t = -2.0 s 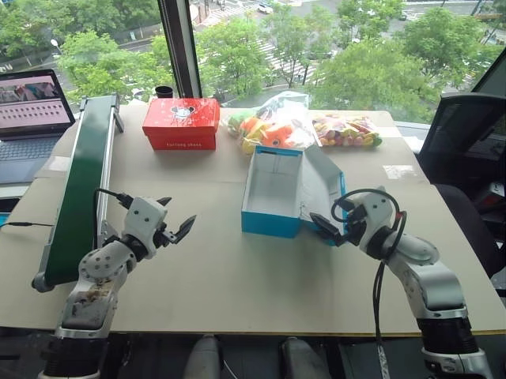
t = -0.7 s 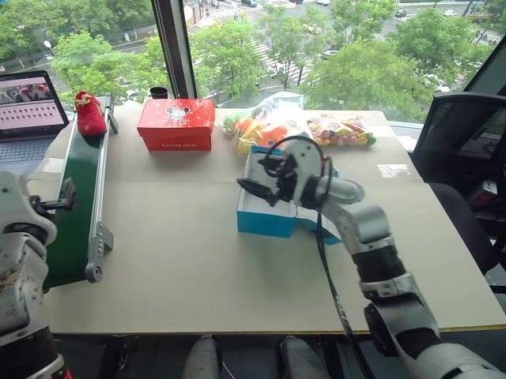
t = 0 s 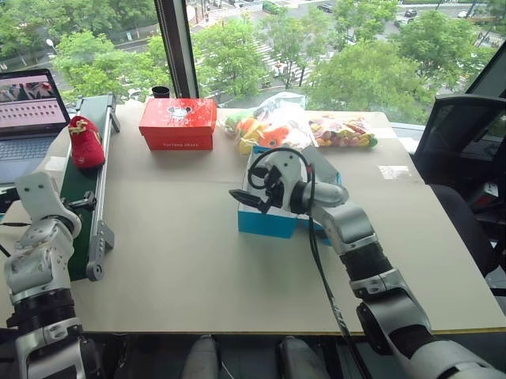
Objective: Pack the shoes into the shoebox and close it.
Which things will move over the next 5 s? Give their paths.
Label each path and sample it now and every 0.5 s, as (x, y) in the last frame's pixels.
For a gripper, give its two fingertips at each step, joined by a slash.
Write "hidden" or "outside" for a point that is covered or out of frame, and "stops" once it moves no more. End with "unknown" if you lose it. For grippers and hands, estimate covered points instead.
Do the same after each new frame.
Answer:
red shoe: (85, 144) (80, 167) (135, 152) (205, 125) (258, 110) (280, 113) (284, 114) (272, 122) (275, 175) (293, 183) (286, 185)
blue shoebox with hinged lid: (291, 193) (291, 193) (291, 193) (291, 193) (291, 193) (291, 193) (291, 193) (291, 193) (291, 193) (303, 193) (295, 193)
left gripper: (41, 189)/(90, 191) (55, 169)/(96, 175) (118, 151)/(145, 158) (191, 127)/(209, 132) (247, 114)/(259, 119) (267, 117)/(280, 122) (271, 118)/(284, 123) (229, 123)/(255, 139) (209, 155)/(232, 184) (217, 156)/(242, 182) (192, 154)/(221, 174)
right gripper: (229, 191)/(251, 171) (247, 192)/(267, 171) (261, 166)/(277, 152) (278, 134)/(289, 130) (291, 116)/(299, 116) (291, 110)/(302, 110) (290, 114)/(299, 113) (279, 120)/(287, 118) (278, 171)/(286, 163) (293, 182)/(299, 169) (288, 164)/(304, 155)

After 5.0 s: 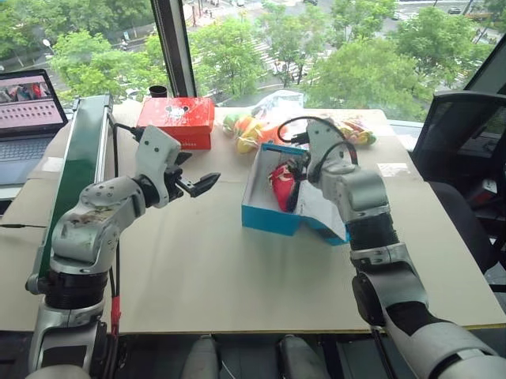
red shoe: (286, 185) (289, 186) hidden hidden hidden hidden (296, 188) (293, 187) (288, 187) stops
red shoe: hidden (54, 81) (92, 118) (89, 140) (83, 163) (95, 173) (167, 136) (221, 130) (251, 130) (269, 150) (266, 152)
left gripper: (192, 154)/(221, 174) (84, 186)/(134, 189) (67, 186)/(118, 187) (29, 186)/(79, 185) (46, 190)/(93, 192) (77, 180)/(113, 183) (158, 146)/(184, 147) (212, 146)/(232, 147) (244, 147)/(261, 149) (261, 167)/(277, 172) (255, 170)/(271, 177)
right gripper: (288, 164)/(304, 155) (246, 186)/(266, 165) (217, 209)/(234, 183) (229, 204)/(247, 181) (231, 201)/(250, 178) (234, 191)/(253, 172) (238, 152)/(256, 150) (268, 148)/(280, 148) (288, 151)/(298, 152) (275, 134)/(285, 134) (273, 145)/(282, 143)

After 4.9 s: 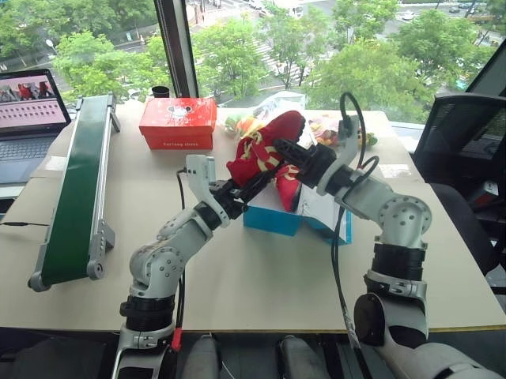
red shoe: (265, 148) (269, 165) (273, 182) (269, 188) (268, 190) (267, 191) (265, 191) (266, 192) hidden hidden hidden
blue shoebox with hinged lid: (296, 193) (296, 193) (296, 193) (297, 193) (298, 194) (299, 194) (297, 194) (309, 185) (286, 187) (282, 190) (284, 192)
left gripper: (259, 166)/(275, 171) (236, 189)/(254, 205) (213, 212)/(232, 240) (215, 204)/(234, 233) (216, 189)/(234, 219) (217, 174)/(234, 205) (223, 171)/(237, 203) (220, 168)/(233, 200) (214, 171)/(229, 203) (209, 176)/(227, 207) (203, 180)/(225, 210)
right gripper: (273, 142)/(281, 141) (274, 159)/(282, 153) (274, 175)/(283, 165) (281, 193)/(289, 177) (294, 205)/(305, 194) (305, 229)/(317, 223) (308, 235)/(317, 233) (344, 209)/(353, 206) (282, 188)/(290, 186) (256, 179)/(263, 177) (255, 178)/(262, 176)

